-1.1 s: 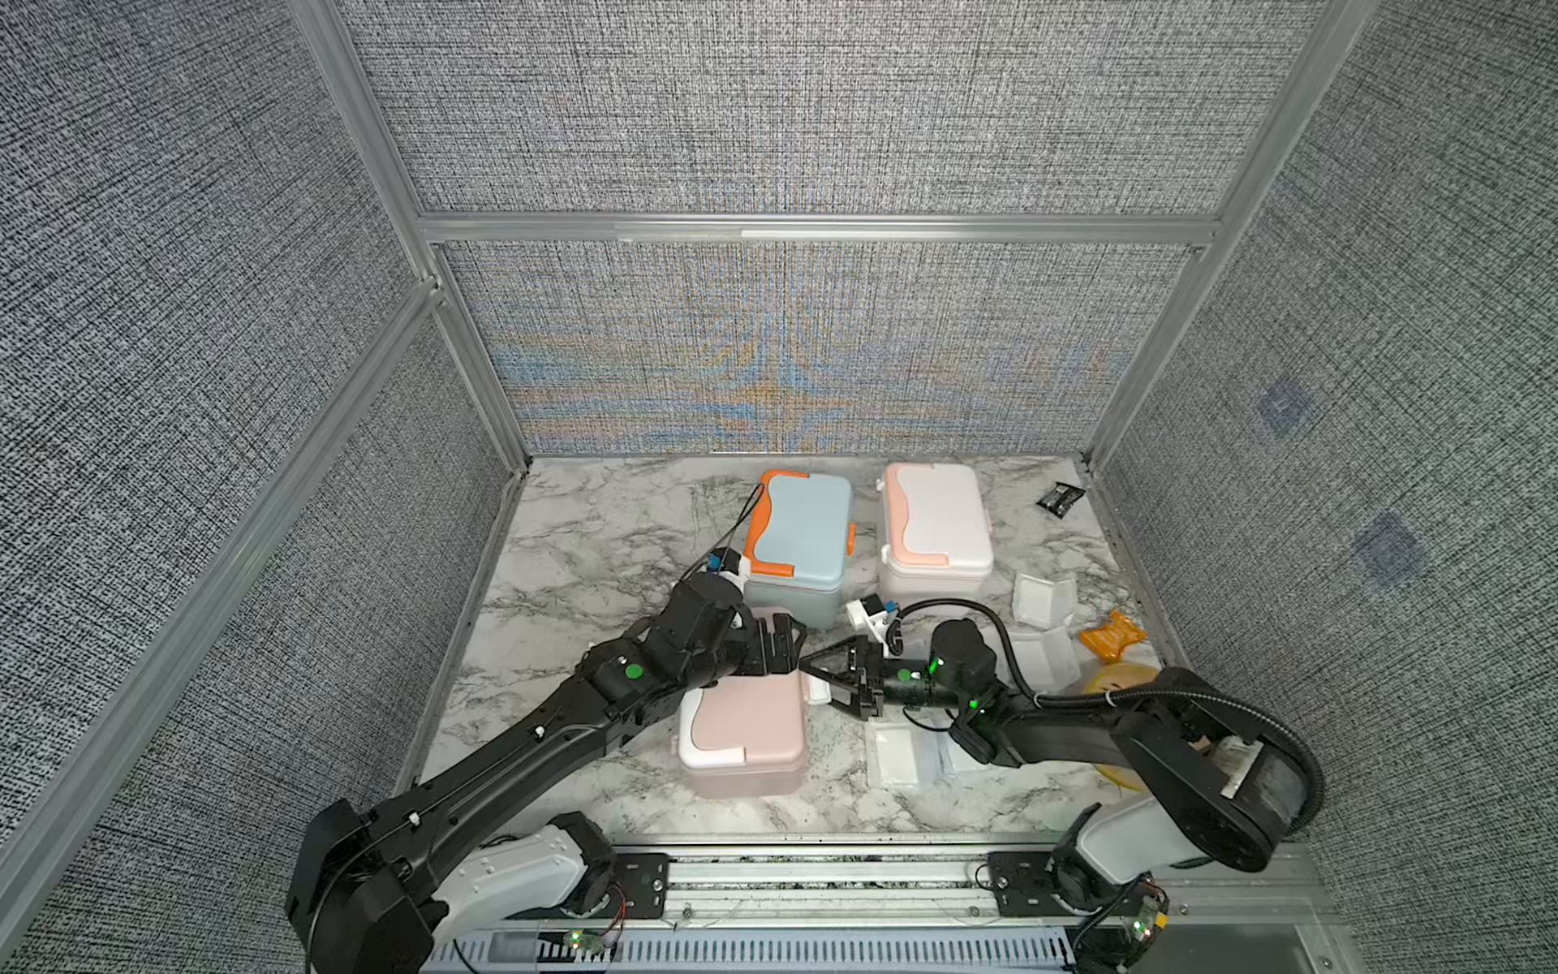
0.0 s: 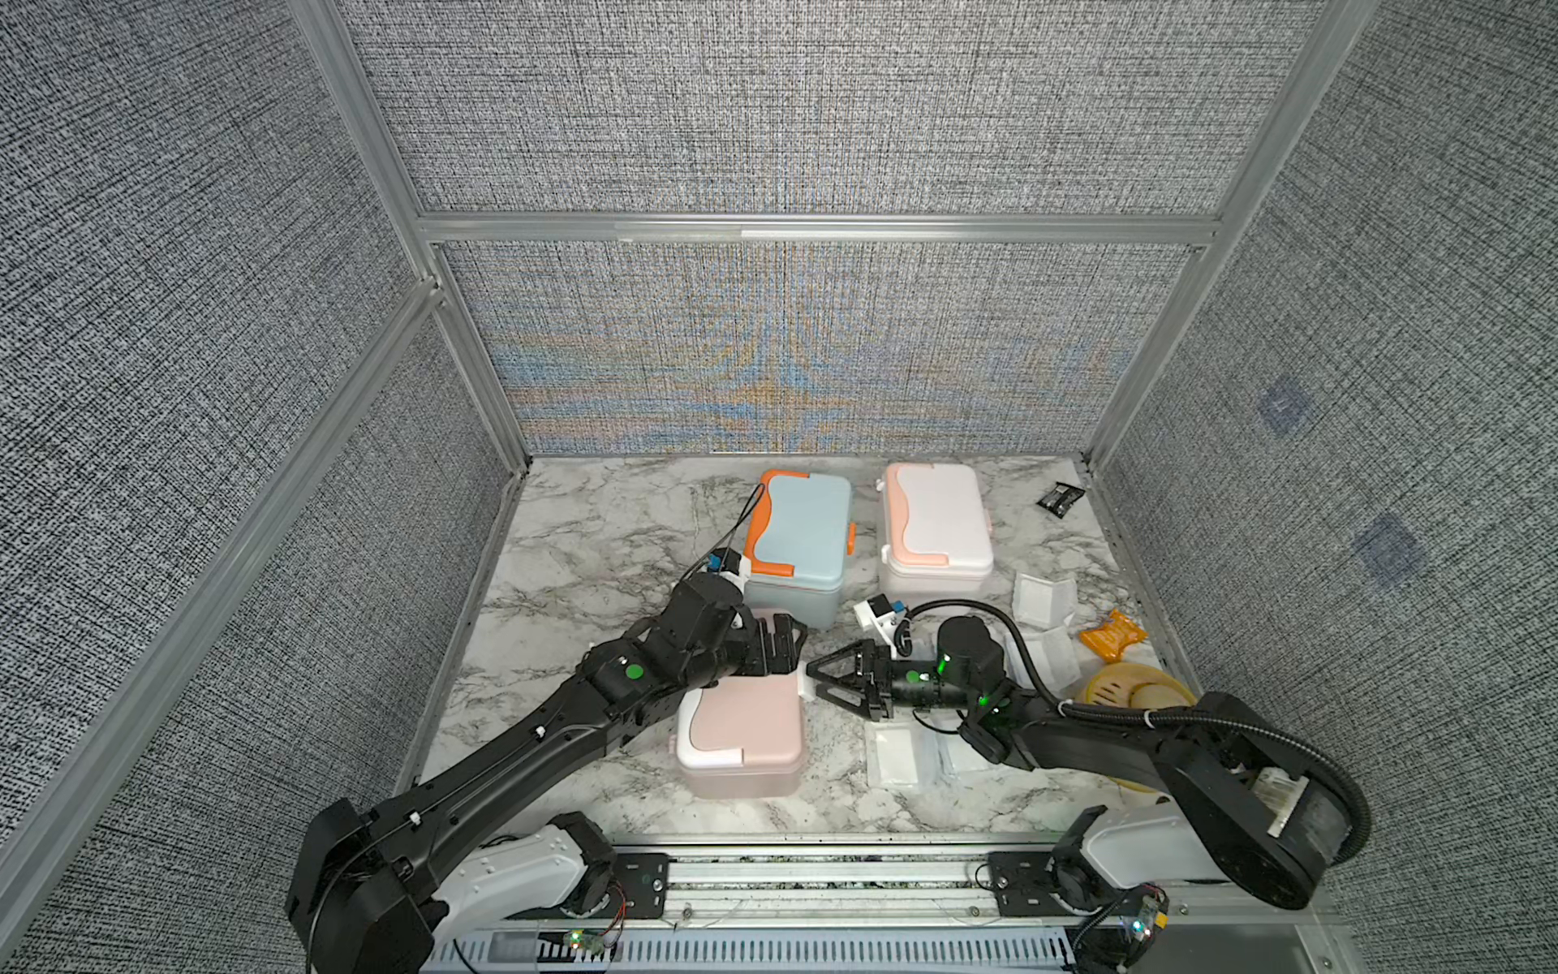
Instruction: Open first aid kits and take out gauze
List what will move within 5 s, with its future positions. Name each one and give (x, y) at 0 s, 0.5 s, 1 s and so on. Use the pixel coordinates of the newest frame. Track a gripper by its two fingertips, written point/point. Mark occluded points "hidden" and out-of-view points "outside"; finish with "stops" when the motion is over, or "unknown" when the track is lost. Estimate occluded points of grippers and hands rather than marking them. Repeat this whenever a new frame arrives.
pink first aid box with white handle: (743, 706) (741, 706) (737, 706) (735, 706) (735, 706) (735, 706) (735, 706) (735, 706) (735, 705) (728, 702) (698, 694)
robot's left gripper: (745, 635)/(805, 633) (745, 634)/(805, 633) (744, 634)/(804, 633) (744, 634)/(804, 632) (744, 634)/(804, 632) (743, 634)/(803, 634) (746, 633)/(805, 632) (748, 629)/(807, 628) (684, 649)/(748, 647) (649, 753)/(706, 744) (649, 793)/(699, 782)
robot's right gripper: (808, 669)/(816, 689) (805, 675)/(814, 690) (799, 675)/(809, 693) (797, 685)/(809, 702) (804, 676)/(817, 693) (816, 686)/(817, 687) (808, 687)/(810, 688) (804, 688)/(805, 690) (800, 689)/(823, 692) (751, 687)/(780, 692) (715, 666)/(745, 673)

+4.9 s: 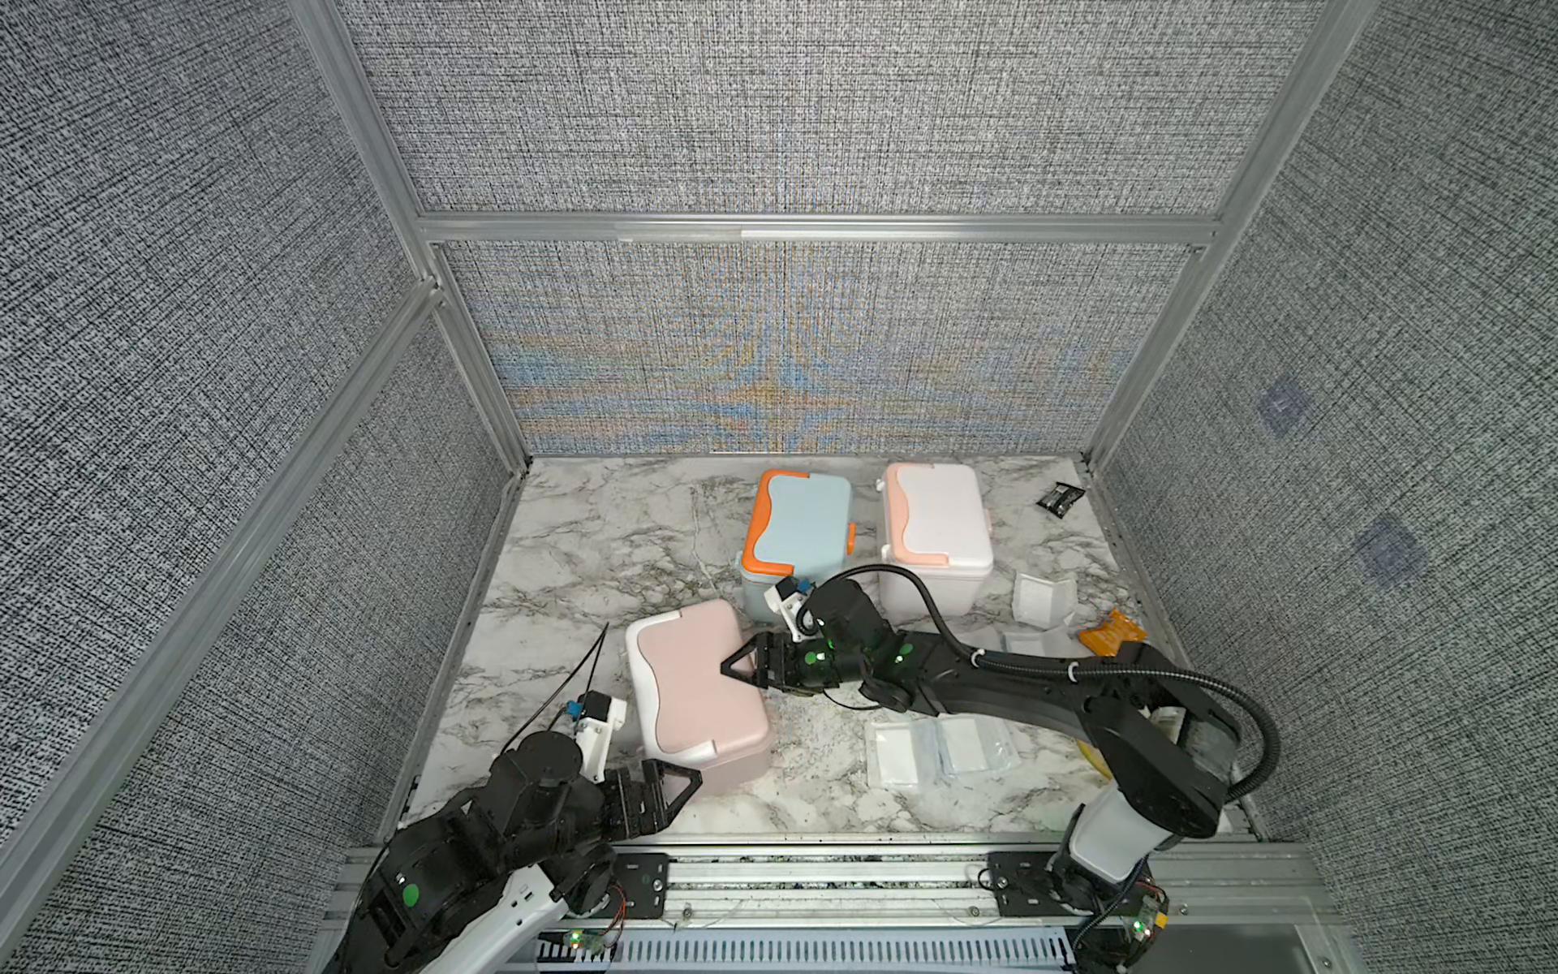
pink first aid box with white handle: (699, 694) (696, 694) (696, 694) (676, 655) (663, 631) (668, 598) (677, 560) stops
robot's left gripper: (649, 790)/(700, 779) (660, 785)/(709, 769) (653, 764)/(705, 744) (625, 682)/(687, 659) (605, 649)/(663, 617) (611, 580)/(661, 547) (611, 519)/(659, 488) (576, 567)/(632, 536) (572, 644)/(629, 615) (539, 623)/(603, 599) (547, 615)/(610, 597)
robot's right gripper: (722, 670)/(751, 677) (742, 664)/(783, 660) (752, 765)/(787, 733) (700, 717)/(732, 697) (679, 689)/(713, 673) (638, 664)/(674, 652) (638, 638)/(689, 619) (768, 656)/(819, 623) (947, 634)/(1013, 623) (1028, 642)/(1093, 658) (1011, 605)/(1070, 616)

